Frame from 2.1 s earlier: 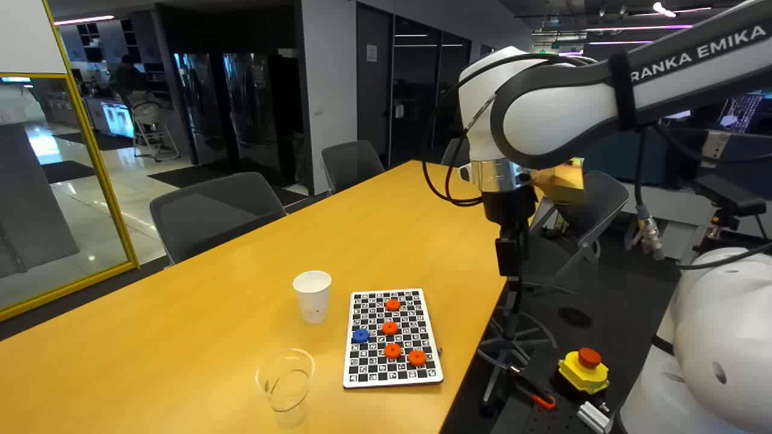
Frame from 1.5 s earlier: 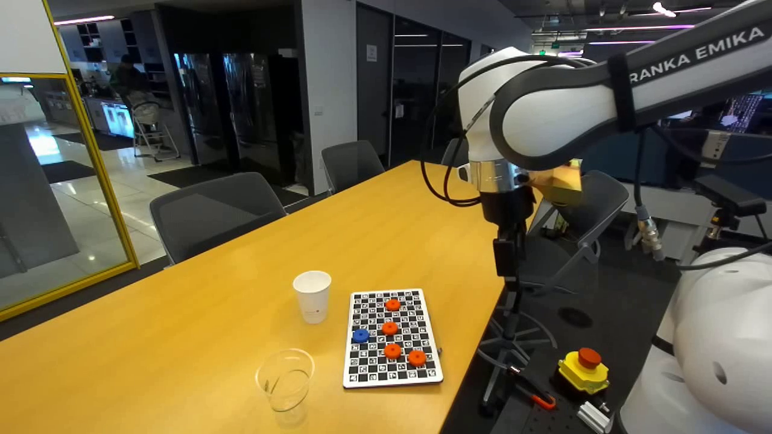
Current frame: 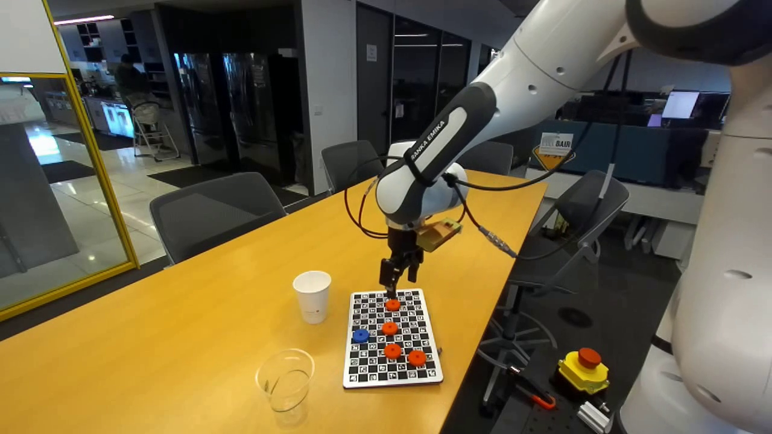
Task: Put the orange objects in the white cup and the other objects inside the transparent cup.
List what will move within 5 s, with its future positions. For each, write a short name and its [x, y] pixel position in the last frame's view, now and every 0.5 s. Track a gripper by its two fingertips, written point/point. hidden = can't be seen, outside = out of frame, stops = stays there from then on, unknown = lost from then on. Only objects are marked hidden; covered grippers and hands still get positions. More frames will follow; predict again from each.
orange disc: [392, 305] [392, 305] [392, 305] [392, 305] [390, 303] [385, 297] [359, 284] [328, 270] [317, 271] [311, 274] hidden
gripper: [412, 282]/[393, 298] [404, 290]/[385, 305] [403, 295]/[383, 309] [403, 294]/[382, 309] [397, 300]/[387, 307] [391, 296]/[381, 303] [369, 272]/[358, 279] [332, 264]/[320, 270] [316, 267]/[304, 274] [316, 269]/[303, 276] [324, 258]/[298, 272]

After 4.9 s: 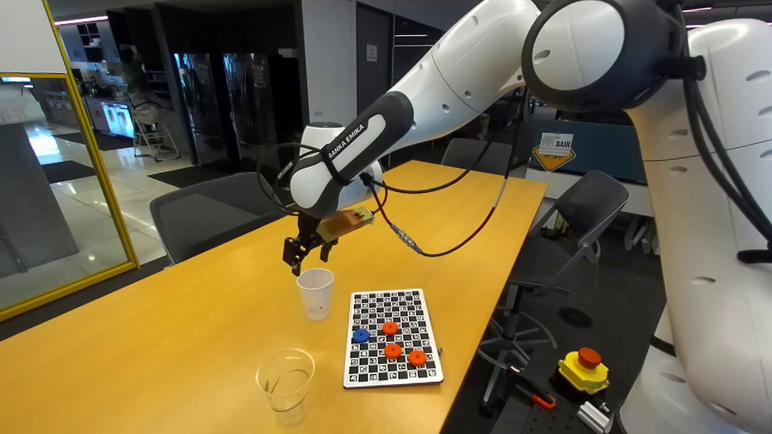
blue disc: [361, 336] [361, 336] [361, 336] [361, 336] [361, 336] [361, 336] [361, 336] [360, 336] [354, 335] [333, 323] [309, 336]
gripper: [323, 261]/[298, 274] [344, 260]/[317, 276] [370, 290]/[345, 309] [376, 316]/[352, 338] [373, 326]/[349, 349] [372, 321]/[348, 343] [373, 322]/[348, 343] [366, 330]/[354, 340] [360, 331]/[348, 342] [337, 317]/[326, 329] [309, 327]/[298, 343]

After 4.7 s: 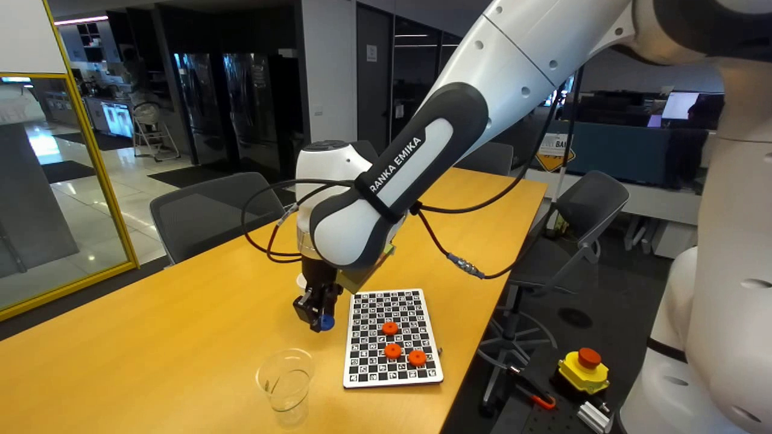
blue disc: [326, 322] [301, 343] [288, 362] [287, 400] [288, 413] stops
gripper: [327, 316]/[316, 328] [302, 335]/[291, 352] [288, 353]/[278, 371] [290, 349]/[276, 375] [305, 322]/[281, 356] [347, 306]/[321, 331] [381, 308]/[354, 328] [396, 317]/[367, 335] [403, 319]/[374, 335] stops

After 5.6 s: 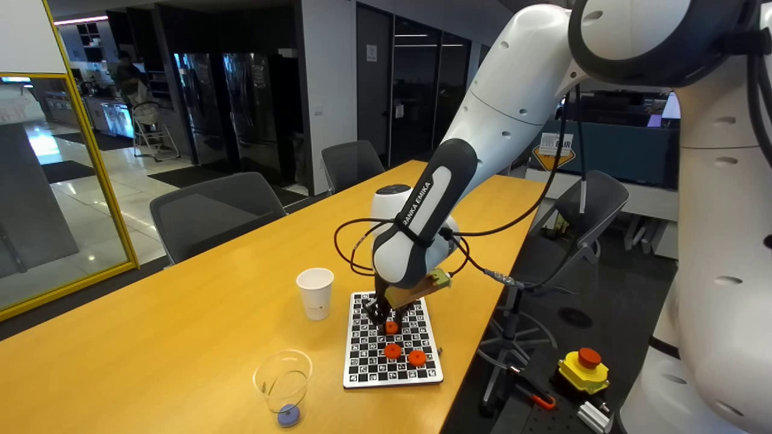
orange disc: [390, 328] [370, 306] [344, 282] [324, 267] [318, 270] hidden hidden hidden hidden hidden hidden
gripper: [397, 326]/[384, 332] [378, 307]/[365, 313] [347, 273]/[333, 278] [331, 265]/[318, 271] [326, 270]/[313, 276] [331, 265]/[306, 276] [353, 275]/[325, 290] [387, 306]/[361, 326] [405, 330]/[380, 352] [405, 339]/[379, 361] [401, 339]/[375, 360]

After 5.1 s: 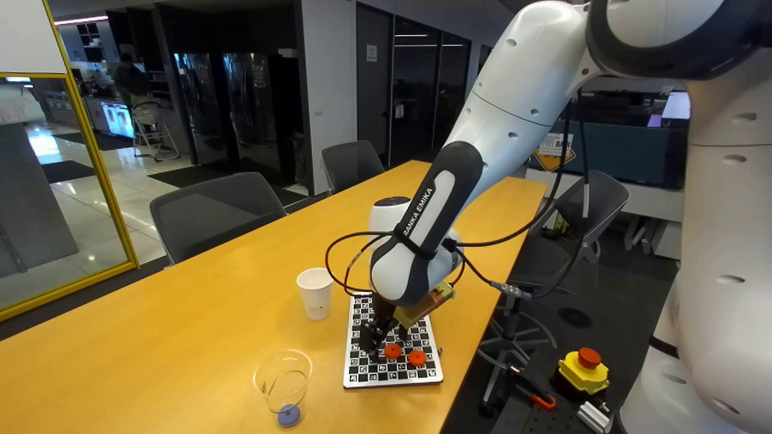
orange disc: [392, 351] [392, 351] [392, 351] [392, 351] [390, 349] [376, 329] [348, 292] [332, 279] [322, 271] hidden hidden
gripper: [401, 339]/[375, 360] [405, 340]/[378, 360] [405, 338]/[378, 360] [403, 344]/[381, 361] [399, 349]/[387, 359] [384, 328]/[371, 337] [353, 283]/[340, 290] [336, 271]/[324, 277] [327, 270]/[315, 277] [333, 264]/[307, 278] [349, 274]/[323, 289]

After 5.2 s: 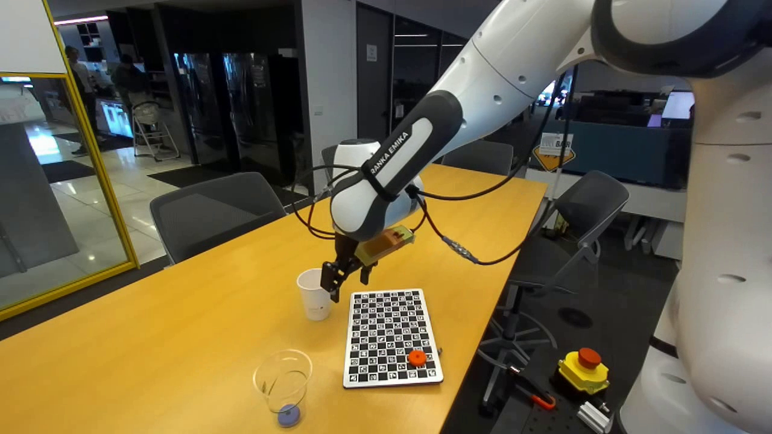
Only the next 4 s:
orange disc: [417, 358] [417, 358] [417, 358] [417, 358] [417, 358] [417, 358] [415, 360] [397, 337] [369, 299]
gripper: [363, 283]/[336, 300] [398, 315]/[371, 334] [419, 334]/[392, 356] [429, 347]/[401, 369] [428, 349]/[400, 369] [427, 349]/[400, 369] [420, 357]/[407, 366] [413, 348]/[400, 357] [379, 301]/[366, 308]

